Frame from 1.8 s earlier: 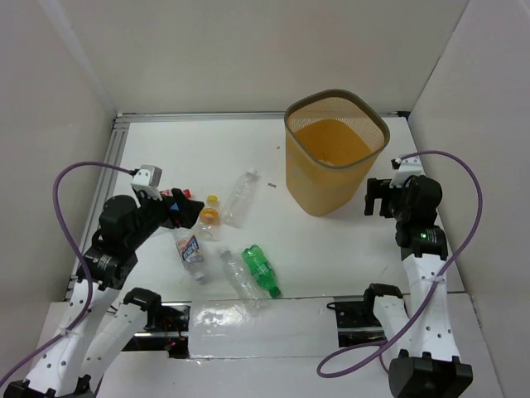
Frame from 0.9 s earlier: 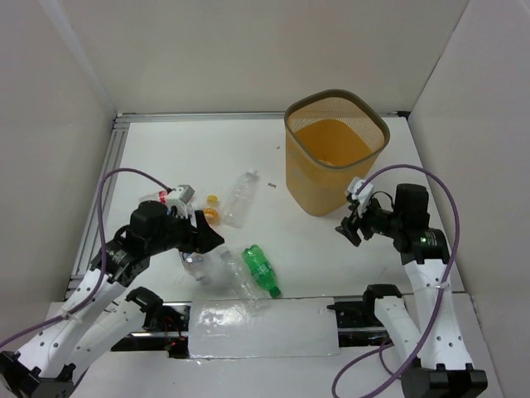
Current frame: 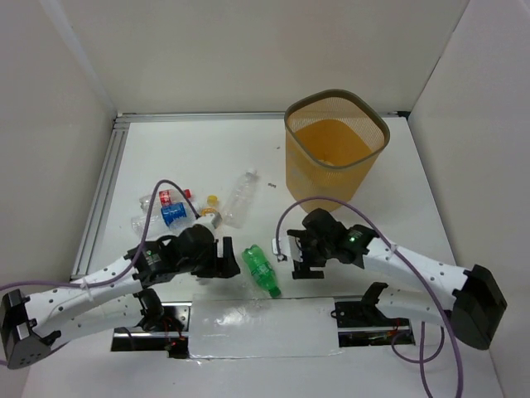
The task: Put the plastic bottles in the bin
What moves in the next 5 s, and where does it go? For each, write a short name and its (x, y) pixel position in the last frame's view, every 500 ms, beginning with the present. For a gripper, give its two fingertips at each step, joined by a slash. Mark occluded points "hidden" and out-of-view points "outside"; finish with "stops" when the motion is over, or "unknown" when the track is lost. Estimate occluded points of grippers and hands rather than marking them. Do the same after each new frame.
green bottle: (261, 269) (261, 269) (263, 270) (265, 254) (261, 218) (259, 178) (284, 126) (325, 118) (328, 155) (321, 175) (321, 175)
clear unlabelled bottle: (243, 280) (243, 280) (243, 280) (245, 281) (246, 281) (247, 282) (245, 284) (244, 284) (268, 267) (290, 190) (315, 119)
robot's left gripper: (216, 268)/(239, 269) (218, 275)/(243, 274) (217, 274)/(242, 273) (220, 274)/(244, 273) (224, 278)/(248, 278) (228, 279)/(253, 278) (228, 281)/(254, 278) (231, 281)/(255, 279) (252, 276)/(272, 278) (287, 187)/(309, 192) (317, 98)/(338, 100)
robot's right gripper: (301, 273)/(298, 247) (255, 248)/(264, 226) (249, 263)/(261, 244) (256, 268)/(266, 254) (252, 250)/(259, 233) (240, 177)/(250, 158) (265, 123)/(281, 105) (319, 98)/(340, 89) (335, 115)/(360, 102) (381, 123)/(382, 122) (366, 160)/(373, 154)

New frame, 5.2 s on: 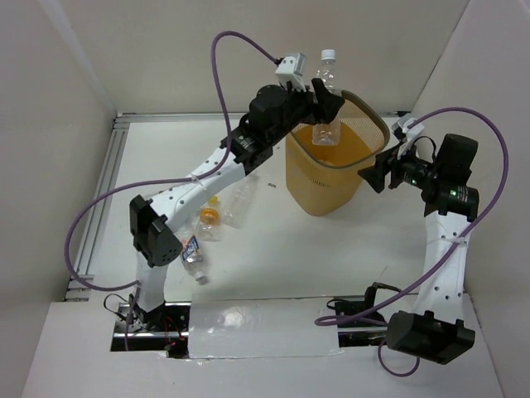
clear unlabelled bottle: (327, 99) (329, 135) (330, 158) (330, 158) (330, 158) (330, 158) (330, 158) (330, 158) (330, 158) (329, 164) (329, 164)
clear unlabelled bottle: (240, 199) (240, 199) (240, 199) (240, 199) (239, 199) (236, 198) (232, 178) (228, 122) (308, 110) (328, 164) (328, 164)
robot's left gripper: (322, 97)/(344, 99) (324, 99)/(351, 104) (194, 152)/(224, 151) (157, 246)/(183, 229) (159, 267)/(183, 248) (166, 267)/(190, 249) (175, 264)/(199, 248) (176, 261)/(202, 245) (173, 258)/(199, 244) (176, 265)/(200, 253) (195, 264)/(212, 258)
robot's right gripper: (359, 171)/(376, 156) (346, 192)/(359, 167) (284, 218)/(283, 187) (257, 217)/(248, 189) (245, 209)/(232, 185) (238, 211)/(224, 195) (237, 205)/(229, 194) (209, 134)/(210, 116) (294, 115)/(313, 90) (320, 121)/(341, 98) (334, 132)/(348, 111)

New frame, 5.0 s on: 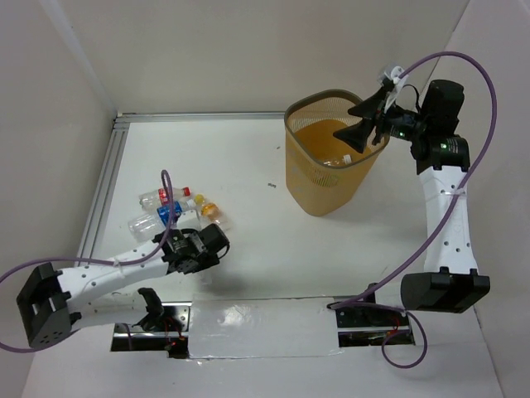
bottle with blue, white and orange label: (197, 250) (236, 221) (263, 144) (302, 118) (328, 112) (337, 129) (326, 153) hidden (324, 158) stops
robot's left gripper: (196, 264)/(212, 258) (227, 243)/(246, 241) (258, 157)/(276, 156) (296, 131)/(311, 130) (321, 123)/(336, 122) (323, 132)/(349, 132) (320, 116)/(347, 118) (203, 145)/(230, 144) (153, 211)/(180, 200) (145, 235)/(171, 219) (145, 237)/(173, 222)
robot's right gripper: (334, 132)/(348, 111) (342, 146)/(342, 146) (341, 178)/(341, 178) (342, 195)/(342, 195) (343, 200)/(343, 200) (335, 212)/(350, 191) (331, 211)/(346, 188) (273, 223)/(277, 194) (230, 230)/(236, 206) (206, 231)/(219, 215) (204, 229)/(221, 214)

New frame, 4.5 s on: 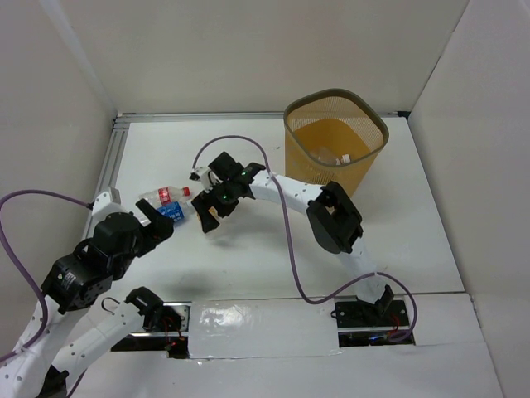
small yellow-capped bottle: (211, 211) (212, 207) (213, 204) (221, 182) (245, 101) (316, 92) (335, 139) (336, 149) stops
blue-label bottle: (161, 218) (161, 218) (161, 218) (162, 218) (163, 218) (163, 218) (163, 217) (162, 215) (163, 214) (168, 215) (194, 185)
robot's left gripper: (145, 235)/(171, 219) (146, 236)/(173, 222) (150, 233)/(178, 220) (160, 237)/(189, 225) (166, 236)/(184, 213) (160, 233)/(171, 206) (160, 237)/(165, 210) (161, 233)/(161, 207) (162, 228)/(161, 203) (167, 223)/(167, 208) (191, 226)/(195, 209)
robot's right gripper: (205, 231)/(219, 216) (203, 228)/(221, 213) (211, 219)/(226, 207) (219, 196)/(232, 185) (233, 124)/(243, 103) (315, 102)/(336, 93) (342, 124)/(365, 112) (349, 140)/(370, 126) (347, 146)/(366, 131) stops

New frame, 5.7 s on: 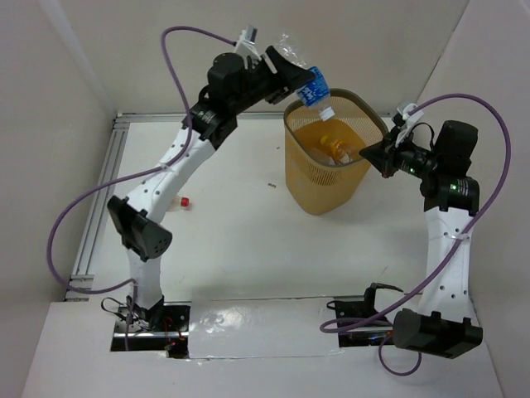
blue-label bottle: (306, 76) (324, 101) (337, 137) (340, 146) stops
red-label bottle: (163, 201) (163, 201) (163, 201) (163, 200) (163, 199) (163, 199) (163, 199) (164, 203) (163, 180) (242, 94) (293, 95)
robot's left gripper: (301, 82)/(312, 74) (313, 102)/(336, 99) (295, 96)/(324, 96) (141, 172)/(167, 162) (119, 228)/(143, 211) (122, 233)/(146, 216) (125, 234)/(150, 218) (128, 233)/(154, 218) (138, 232)/(163, 220) (164, 213)/(186, 212) (192, 200)/(212, 201)
robot's right gripper: (361, 150)/(361, 150) (353, 164)/(371, 147) (338, 172)/(357, 145) (236, 200)/(242, 172) (185, 223)/(195, 200) (181, 224)/(192, 202) (181, 216)/(190, 196) (181, 214)/(182, 205) (187, 202)/(188, 192) (242, 102)/(248, 88) (336, 130)/(345, 121)

